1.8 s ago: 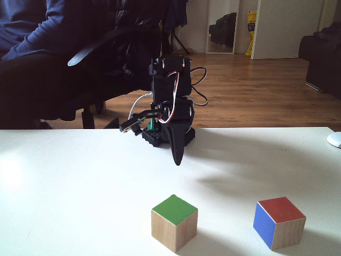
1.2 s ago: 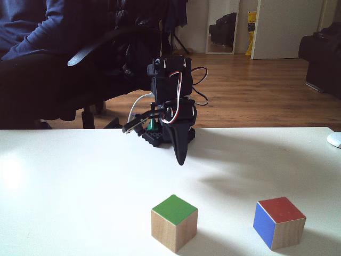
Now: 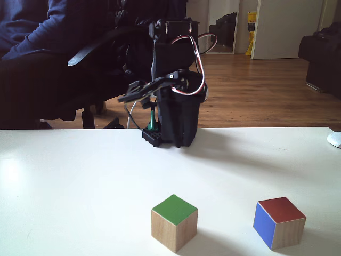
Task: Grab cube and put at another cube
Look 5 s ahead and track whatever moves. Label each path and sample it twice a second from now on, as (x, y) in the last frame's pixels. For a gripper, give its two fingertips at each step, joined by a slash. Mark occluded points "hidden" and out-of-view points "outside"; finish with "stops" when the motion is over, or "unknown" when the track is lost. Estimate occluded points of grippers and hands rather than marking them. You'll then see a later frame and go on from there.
black robot gripper: (178, 147)/(188, 146) (178, 141)/(201, 141) (165, 155)/(196, 158) (151, 168)/(190, 174) (159, 171)/(205, 176) (168, 175)/(218, 179) (167, 179)/(218, 184) (165, 182)/(217, 190) (164, 186)/(216, 195) (157, 187)/(206, 198) (155, 190)/(201, 203)

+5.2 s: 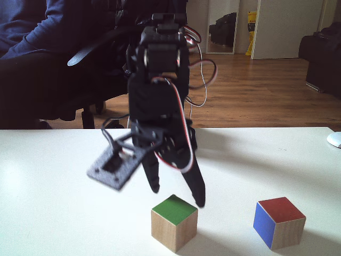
green-topped wooden cube: (174, 223) (174, 223) (167, 220) (176, 220) (238, 174) (269, 176) (277, 189) (285, 190) (288, 197) stops
black robot gripper: (156, 192)/(201, 206) (157, 206)/(199, 225) (153, 207)/(184, 228) (163, 206)/(192, 227) (219, 166)/(257, 179) (250, 169)/(290, 181) (259, 181)/(299, 194) (265, 181)/(309, 192) (264, 173)/(320, 181) (244, 141)/(289, 142) (176, 159)/(178, 160)

